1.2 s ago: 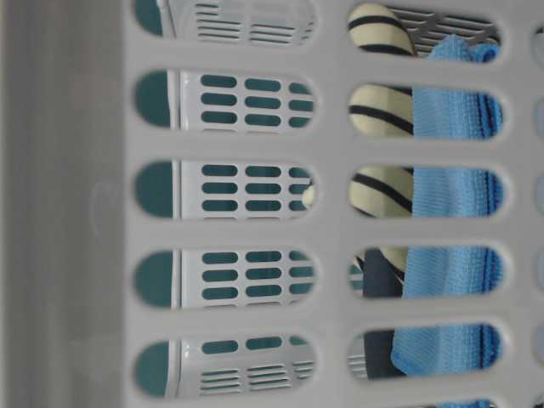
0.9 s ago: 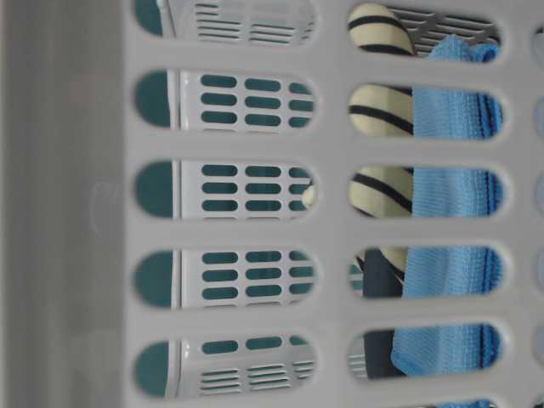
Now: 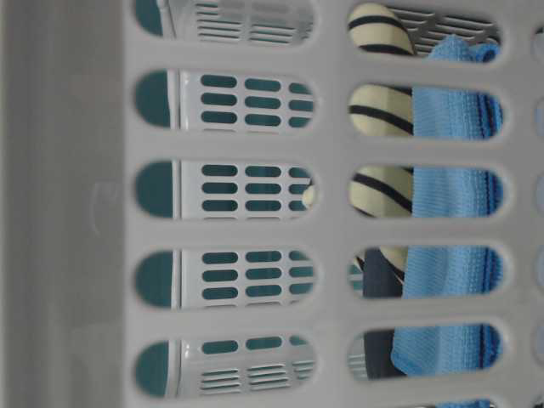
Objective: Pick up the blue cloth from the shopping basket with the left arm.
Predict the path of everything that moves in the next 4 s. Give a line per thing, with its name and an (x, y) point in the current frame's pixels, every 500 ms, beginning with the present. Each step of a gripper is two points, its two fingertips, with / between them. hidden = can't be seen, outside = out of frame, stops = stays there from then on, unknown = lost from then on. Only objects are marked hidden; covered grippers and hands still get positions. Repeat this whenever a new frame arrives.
blue cloth: (461, 224) (461, 224) (461, 224) (469, 230) (447, 238) (174, 218) hidden hidden hidden
gripper: outside (202, 258)/(197, 151) (400, 318)/(410, 213) (499, 257)/(472, 228) (465, 251)/(448, 234) (181, 214)/(173, 204) outside outside outside

